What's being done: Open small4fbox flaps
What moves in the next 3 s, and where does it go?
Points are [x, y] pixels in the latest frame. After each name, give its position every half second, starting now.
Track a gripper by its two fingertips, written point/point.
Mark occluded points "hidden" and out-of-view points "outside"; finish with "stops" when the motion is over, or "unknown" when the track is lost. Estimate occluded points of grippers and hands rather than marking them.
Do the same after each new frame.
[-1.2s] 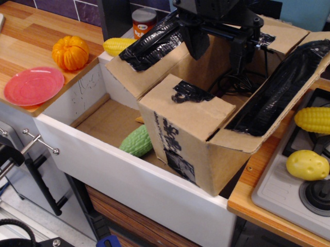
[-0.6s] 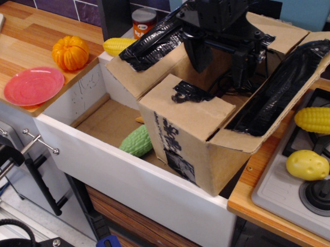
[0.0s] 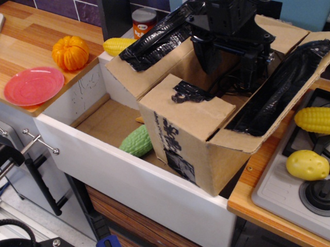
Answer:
small taped cardboard box flap: [187, 107] [188, 107] [185, 104] [167, 114] [148, 125] [147, 136] [146, 143]
black robot gripper: [209, 74]/[246, 90] [203, 98]/[241, 110] [196, 99]/[234, 112] [181, 110]/[220, 126] [166, 121]/[206, 140] [158, 133]/[198, 151] [153, 140]/[193, 158]

